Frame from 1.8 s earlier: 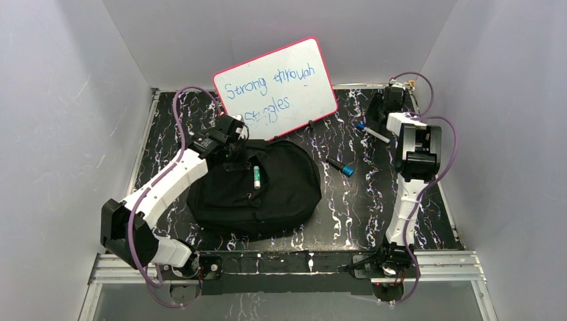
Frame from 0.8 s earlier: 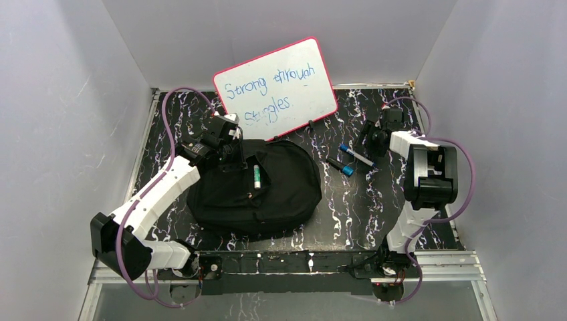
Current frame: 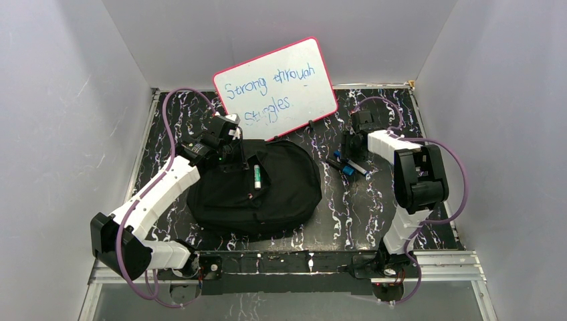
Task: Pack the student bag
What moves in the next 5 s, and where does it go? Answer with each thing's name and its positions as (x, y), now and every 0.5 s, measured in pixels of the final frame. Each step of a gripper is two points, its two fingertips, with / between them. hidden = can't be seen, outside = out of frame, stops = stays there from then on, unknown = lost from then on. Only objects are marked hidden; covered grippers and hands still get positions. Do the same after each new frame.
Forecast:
white marker with blue cap: (351, 163) (349, 152) (348, 141) (307, 147) (272, 160) (257, 169) (255, 177) (253, 180) stops
right gripper: (343, 155)/(353, 162) (345, 146)/(352, 151) (347, 136)/(350, 141) (308, 142)/(310, 148) (272, 155)/(273, 161) (257, 166)/(259, 171) (254, 177)/(256, 182) (251, 183)/(259, 191) (270, 174)/(276, 185) (291, 166)/(297, 179) (315, 163)/(324, 173)

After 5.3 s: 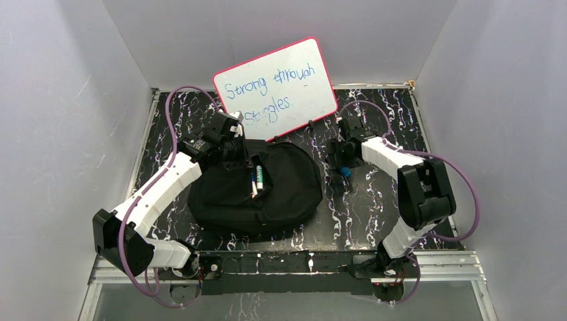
black highlighter with blue cap: (338, 167) (339, 166) (340, 166) (319, 151) (280, 169) (267, 177) (261, 175) (258, 175) (257, 176) (256, 178) hidden
right gripper: (330, 161)/(341, 168) (331, 161)/(341, 164) (335, 163)/(343, 163) (316, 148)/(323, 148) (276, 166)/(284, 165) (264, 172)/(271, 171) (257, 170)/(265, 169) (254, 169)/(263, 169) (257, 167)/(267, 169) (265, 163)/(277, 167) (273, 166)/(283, 172)

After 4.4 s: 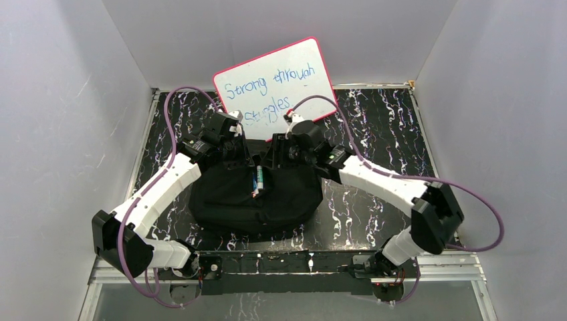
left gripper: (249, 164)/(245, 167) (255, 166)/(249, 169) (261, 169)/(253, 171) (256, 176)/(247, 179) (254, 183)/(245, 188) (248, 183)/(239, 189) (232, 189)/(224, 197) (228, 196)/(221, 203) (225, 200)/(221, 205) stops
right gripper: (264, 162)/(276, 167) (272, 166)/(282, 171) (279, 169)/(289, 176) (281, 174)/(291, 180) (281, 180)/(291, 185) (270, 186)/(281, 194) (260, 198)/(271, 206) (255, 209)/(263, 213) (251, 215)/(258, 219) stops

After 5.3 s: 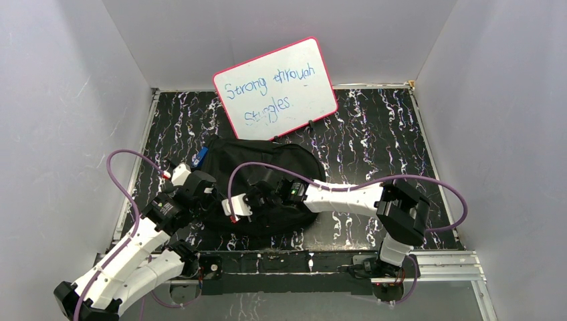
left gripper: (224, 200)/(221, 205) (224, 202)/(221, 206) (224, 204)/(221, 208) (224, 205)/(221, 208) (230, 200)/(224, 205) (240, 194)/(231, 200) (249, 192)/(238, 199) (257, 197)/(244, 206) (263, 201)/(249, 211) (262, 198)/(254, 206) (261, 196)/(257, 201)
right gripper: (249, 214)/(252, 216) (247, 208)/(250, 210) (248, 201)/(251, 204) (252, 190)/(254, 193) (256, 184)/(258, 187) (260, 180)/(262, 183) (264, 176)/(267, 179) (267, 174)/(269, 176) stops

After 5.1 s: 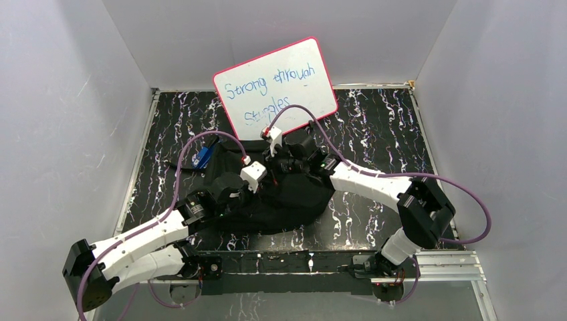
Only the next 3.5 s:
left gripper: (260, 196)/(257, 200) (262, 195)/(259, 200) (264, 198)/(260, 202) (265, 197)/(260, 204) (268, 192)/(260, 208) (263, 159)/(257, 182) (192, 130)/(208, 160) (179, 135)/(200, 164)
right gripper: (270, 172)/(273, 174) (275, 166)/(277, 168) (275, 151)/(277, 153) (272, 141)/(276, 144) (273, 131)/(283, 138) (296, 123)/(307, 133) (351, 138)/(366, 148) (361, 154)/(379, 162)

